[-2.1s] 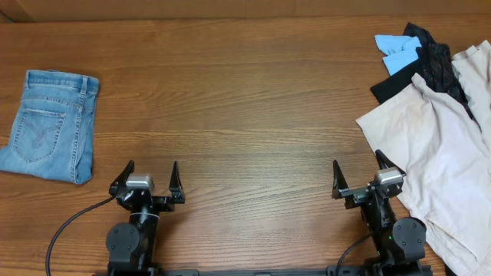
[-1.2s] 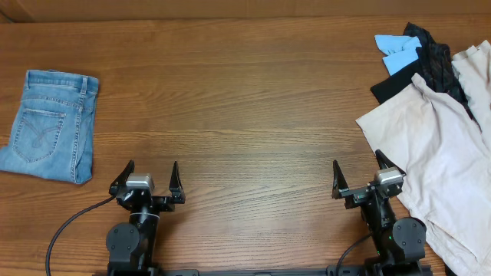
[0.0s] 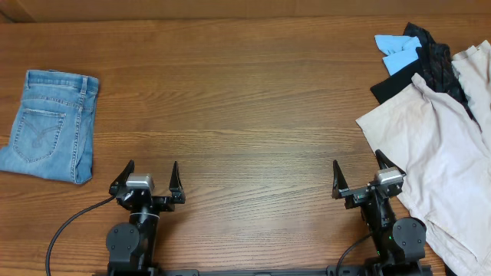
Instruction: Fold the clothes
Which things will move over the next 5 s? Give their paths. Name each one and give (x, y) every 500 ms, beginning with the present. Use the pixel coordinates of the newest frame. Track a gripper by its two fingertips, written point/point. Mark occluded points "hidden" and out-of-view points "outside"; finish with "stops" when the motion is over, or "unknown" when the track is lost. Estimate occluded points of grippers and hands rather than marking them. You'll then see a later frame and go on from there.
beige shorts: (448, 150) (448, 150) (448, 150) (448, 150) (448, 150) (448, 150) (448, 149) (447, 147) (443, 146) (426, 142) (409, 138)
robot's left gripper: (134, 162)/(175, 163) (134, 162)/(175, 163) (140, 161)/(181, 165) (133, 154)/(176, 158) (138, 146)/(180, 147) (150, 147)/(188, 147) stops
robot's right gripper: (335, 161)/(376, 151) (335, 161)/(376, 151) (334, 162)/(372, 155) (346, 153)/(386, 149) (339, 124)/(378, 125) (349, 113)/(386, 118) (352, 127)/(381, 132) (366, 131)/(367, 131) (344, 85)/(344, 85) (281, 72)/(283, 71) (273, 78)/(311, 71)

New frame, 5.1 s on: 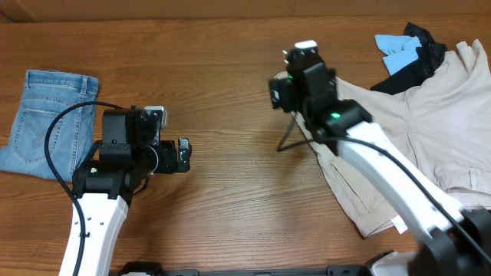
beige shorts: (407, 138) (407, 138) (407, 138) (401, 134) (395, 130) (359, 128) (335, 130) (335, 130) (335, 130) (322, 135) (277, 132)
robot's left gripper: (152, 148)/(190, 148) (153, 148)/(191, 148) (153, 150)/(191, 150) (153, 151)/(191, 150) (153, 151)/(191, 150) (153, 151)/(191, 150) (158, 157)/(195, 155) (195, 166)/(229, 169) (222, 179)/(251, 181) (238, 182)/(239, 182) (170, 135)/(170, 135)
robot's right gripper: (280, 85)/(319, 78) (311, 153)/(350, 154) (311, 175)/(347, 177) (333, 175)/(333, 175) (299, 144)/(299, 144) (241, 130)/(247, 128) (242, 139)/(277, 127) (309, 124)/(349, 128) (324, 125)/(364, 133) stops

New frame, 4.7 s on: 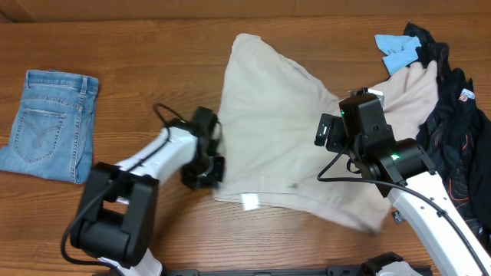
beige shorts: (315, 139) (244, 126) (234, 124) (234, 124) (230, 119) (226, 113) (219, 110) (210, 113) (210, 114) (209, 116) (205, 122)
robot's left gripper: (218, 187)/(218, 187) (117, 90)/(143, 78) (154, 147)/(188, 133) (203, 187)/(232, 184) (211, 179)/(221, 177) (202, 169)/(210, 168) (146, 147)/(156, 140) (126, 149)/(151, 132) (158, 173)/(188, 160) (154, 193)/(186, 177) (146, 204)/(175, 181)
robot's right gripper: (323, 125)/(364, 133) (322, 127)/(362, 134) (322, 127)/(362, 134) (322, 127)/(362, 135) (322, 127)/(363, 135) (323, 128)/(363, 136) (323, 129)/(363, 136) (321, 131)/(360, 138) (304, 155)/(340, 157) (301, 164)/(336, 164) (295, 150)/(326, 150)

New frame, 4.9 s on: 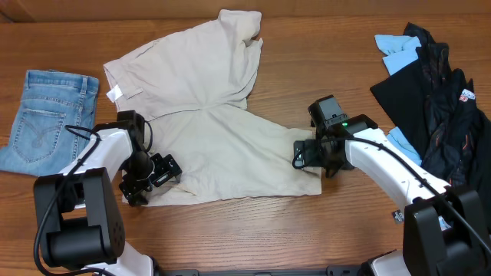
beige shorts: (205, 122) (205, 122) (206, 122) (210, 121) (207, 128) (205, 127) (205, 126) (205, 127) (205, 129) stops
robot's left gripper: (148, 202)/(177, 181) (145, 204)/(175, 182) (145, 204)/(175, 182) (145, 204)/(174, 182) (136, 214)/(168, 192) (136, 219)/(164, 193) (134, 168)/(164, 148) (132, 165)/(163, 145) (142, 204)/(175, 186) (132, 219)/(165, 202) (129, 173)/(161, 151)
robot's right gripper: (299, 163)/(333, 163) (299, 141)/(313, 141) (303, 131)/(303, 131) (322, 120)/(347, 125) (314, 136)/(343, 143) (310, 116)/(339, 121) (295, 77)/(317, 78) (287, 84)/(310, 86) (285, 91)/(308, 93) (286, 92)/(310, 93) (282, 89)/(306, 89)

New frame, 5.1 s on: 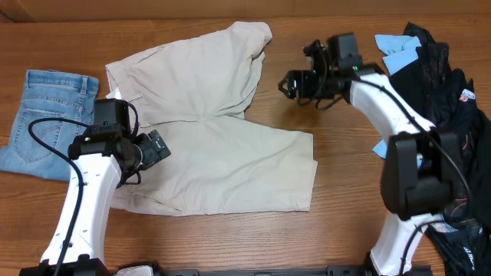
beige shorts: (205, 132) (205, 132) (205, 132) (205, 132) (220, 130) (234, 131) (237, 133) (237, 133) (236, 134) (234, 135) (233, 137)
robot's left gripper: (130, 172)/(163, 150) (132, 173)/(165, 152) (132, 175)/(165, 154) (132, 175)/(165, 155) (132, 175)/(165, 155) (132, 176)/(165, 156) (130, 155)/(163, 137) (148, 104)/(174, 95) (165, 121)/(189, 114) (155, 132)/(179, 125) (151, 133)/(177, 127)
robot's right gripper: (278, 85)/(302, 85) (257, 67)/(279, 66) (252, 68)/(269, 66) (259, 65)/(263, 65) (294, 81)/(294, 81) (323, 107)/(325, 107) (332, 97)/(338, 99) (330, 62)/(342, 65) (307, 82)/(317, 84) (315, 79)/(335, 81) (325, 83)/(351, 88)

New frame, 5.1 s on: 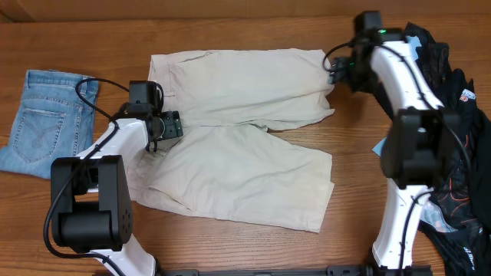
robot's left gripper: (149, 133)/(175, 128) (148, 134)/(175, 128) (148, 134)/(175, 129) (148, 135)/(175, 129) (140, 147)/(172, 141) (124, 131)/(163, 122) (128, 181)/(166, 162) (128, 200)/(163, 174) (129, 212)/(159, 182) (123, 220)/(143, 185) (123, 226)/(138, 199)
robot's right gripper: (335, 82)/(361, 88) (327, 104)/(348, 112) (327, 114)/(327, 115) (342, 132)/(345, 134) (355, 108)/(363, 111) (379, 82)/(388, 86) (348, 116)/(359, 118) (310, 194)/(332, 197) (294, 237)/(317, 237) (295, 229)/(319, 229) (296, 227)/(320, 227)

